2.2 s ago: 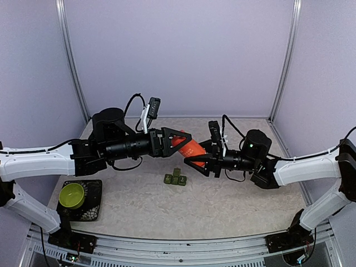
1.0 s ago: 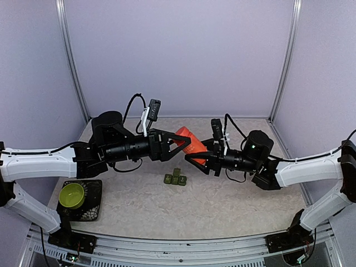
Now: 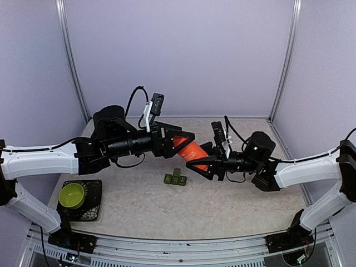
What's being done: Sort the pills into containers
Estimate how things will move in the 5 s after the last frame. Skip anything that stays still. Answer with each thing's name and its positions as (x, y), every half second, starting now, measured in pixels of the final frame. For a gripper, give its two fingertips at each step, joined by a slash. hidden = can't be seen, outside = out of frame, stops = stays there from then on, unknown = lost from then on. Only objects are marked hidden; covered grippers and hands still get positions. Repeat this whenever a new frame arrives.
orange pill bottle: (193, 153) (193, 149) (197, 139) (202, 142) (204, 147) (201, 150) (201, 150) (201, 151) (206, 151) (211, 150) (216, 149)
red bottle cap: (180, 141) (181, 136) (186, 126) (190, 129) (190, 133) (187, 138) (187, 138) (183, 137) hidden hidden hidden
robot's left gripper: (181, 130)/(194, 136) (185, 132)/(196, 141) (181, 134)/(192, 143) (173, 127)/(186, 134) (185, 130)/(195, 139) (188, 133)/(195, 142) (188, 133)/(194, 139) (182, 134)/(191, 135) (169, 133)/(178, 131) (139, 158)/(150, 157) (136, 171)/(146, 171)
robot's right gripper: (187, 163)/(186, 153) (184, 159)/(185, 150) (191, 148)/(193, 141) (197, 152)/(198, 143) (197, 158)/(196, 148) (195, 162)/(194, 151) (195, 162)/(194, 151) (196, 161)/(198, 150) (199, 161)/(202, 150) (208, 156)/(210, 143) (210, 160)/(211, 147)

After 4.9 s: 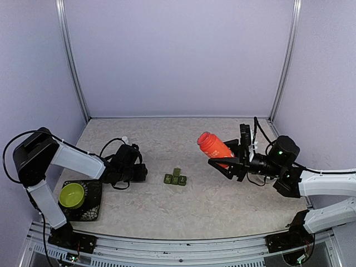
orange pill bottle: (216, 149) (216, 150) (219, 153) (220, 157) (217, 162) (213, 170) (208, 179) (202, 180) (197, 181) (194, 182) (192, 183)
robot's left gripper: (135, 172)/(146, 172) (132, 168)/(152, 168) (163, 156)/(178, 161) (167, 171)/(180, 177) (169, 179)/(180, 184) (171, 181)/(182, 186) (166, 163)/(179, 168) (169, 161)/(184, 167) (168, 166)/(183, 172) (165, 168)/(181, 175) (165, 172)/(181, 178)
robot's right gripper: (209, 160)/(211, 147) (210, 160)/(211, 148) (213, 164)/(214, 151) (215, 167)/(217, 155) (211, 170)/(215, 160) (208, 178)/(212, 168) (205, 188)/(209, 179) (198, 187)/(202, 179) (193, 189)/(197, 181) (193, 191)/(197, 183) (191, 192)/(195, 184)

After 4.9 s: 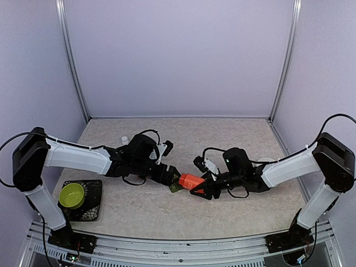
robot's left gripper: (165, 172)/(181, 178) (163, 173)/(180, 179) (164, 176)/(180, 182) (163, 176)/(179, 183) (163, 177)/(179, 184) stops

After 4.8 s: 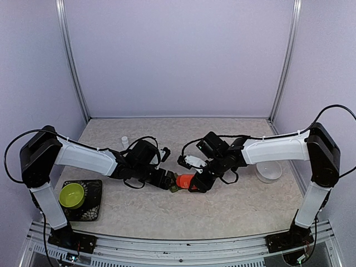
robot's left gripper: (160, 177)/(177, 183) (160, 177)/(177, 183) (160, 178)/(176, 184) (160, 178)/(177, 184) (165, 181)/(181, 187) (166, 181)/(182, 188) (164, 176)/(179, 182) (158, 167)/(174, 173) (147, 162)/(165, 166) (139, 148)/(158, 149) (138, 149)/(157, 150)

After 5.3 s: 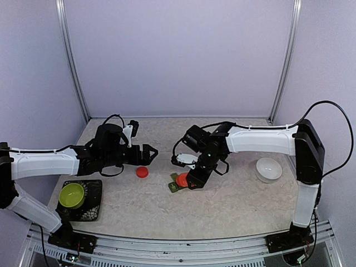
orange pill bottle: (185, 180) (184, 180) (184, 181) (185, 179) (192, 178) (208, 170) (212, 159) (212, 163) (212, 167) stops
robot's left gripper: (138, 151)/(157, 152) (138, 152)/(157, 153) (138, 153)/(156, 154) (138, 153)/(156, 154) (139, 153)/(157, 154) (147, 155)/(165, 157) (169, 151)/(185, 157) (178, 141)/(189, 147) (192, 148)/(197, 152) (196, 153)/(199, 156) (197, 159)/(199, 161)
robot's right gripper: (190, 188)/(196, 179) (189, 188)/(195, 178) (189, 189)/(195, 179) (190, 187)/(195, 177) (194, 188)/(200, 178) (200, 179)/(207, 169) (203, 169)/(209, 157) (203, 172)/(208, 160) (204, 178)/(208, 165) stops

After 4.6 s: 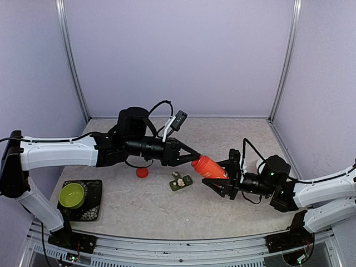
orange pill bottle: (210, 169) (210, 169) (207, 170) (196, 164) (183, 156) (170, 155) (165, 146) (162, 154) (162, 156) stops
robot's left gripper: (196, 155)/(199, 157) (197, 159)/(199, 161) (195, 160)/(196, 160) (190, 154)/(190, 154) (171, 145)/(172, 145) (160, 149)/(161, 150) (155, 139)/(157, 139) (153, 147)/(154, 147) (155, 149)/(158, 149) (151, 145)/(165, 149) (143, 132)/(164, 135)
robot's right gripper: (203, 180)/(207, 167) (202, 180)/(206, 167) (200, 180)/(204, 167) (196, 183)/(207, 160) (200, 182)/(212, 160) (193, 184)/(202, 165) (187, 185)/(193, 168) (182, 178)/(188, 164) (192, 198)/(195, 184) (190, 215)/(192, 201) (186, 223)/(187, 213)

